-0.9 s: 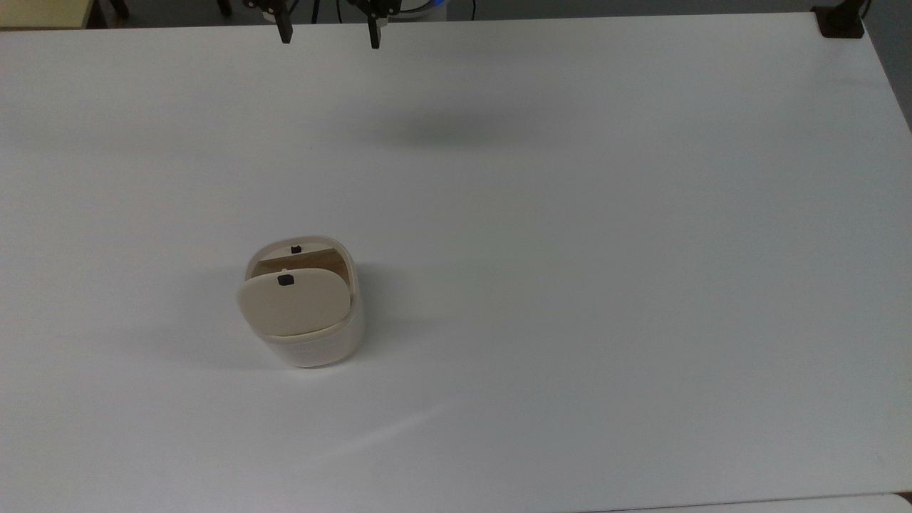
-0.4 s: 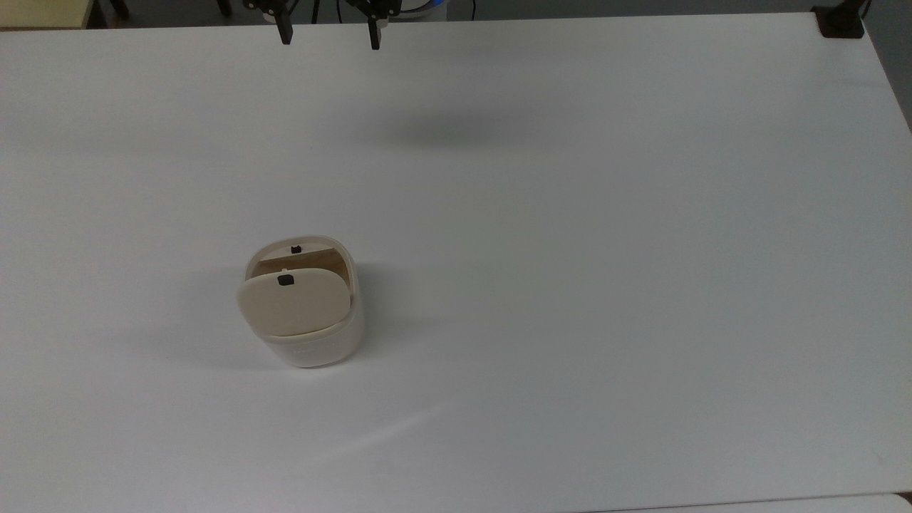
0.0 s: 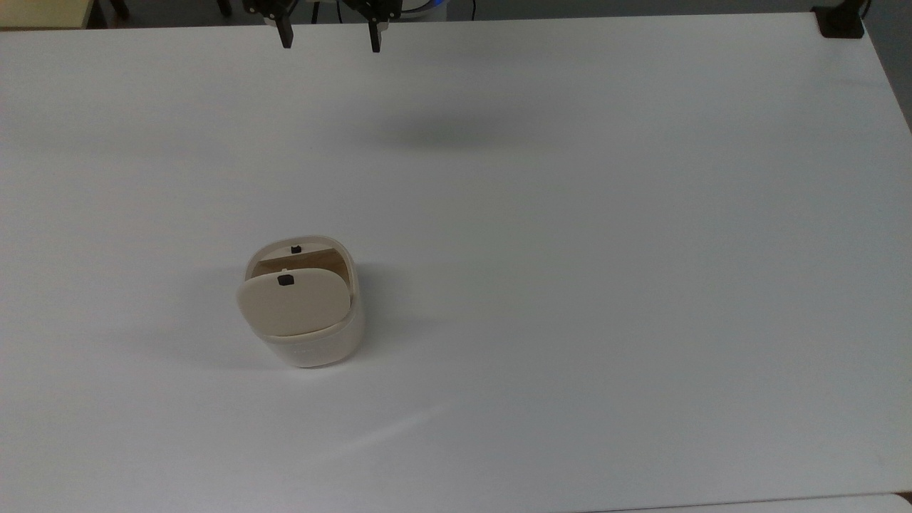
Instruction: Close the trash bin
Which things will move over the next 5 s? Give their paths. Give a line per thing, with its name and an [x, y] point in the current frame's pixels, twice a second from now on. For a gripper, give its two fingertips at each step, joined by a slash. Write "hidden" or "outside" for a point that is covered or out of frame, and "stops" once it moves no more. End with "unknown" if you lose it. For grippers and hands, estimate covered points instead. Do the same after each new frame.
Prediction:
gripper: [295, 45]/[374, 48] [287, 110]/[357, 113] [307, 186]/[308, 186] [277, 252]/[278, 252] [283, 289]/[283, 289] [288, 297]/[288, 297] [289, 293]/[290, 293] [284, 266]/[284, 266] [285, 252]/[285, 253] [293, 255]/[294, 256] [293, 257]/[293, 257]

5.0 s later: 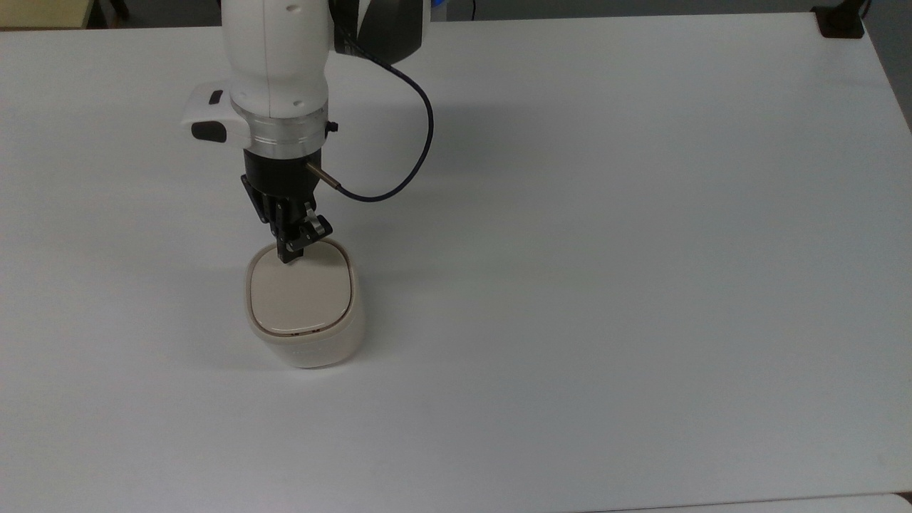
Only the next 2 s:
gripper: [292, 257]/[293, 257] [285, 179]/[287, 180] [315, 52]/[360, 79] [316, 31]/[390, 51] [299, 47]/[379, 53]

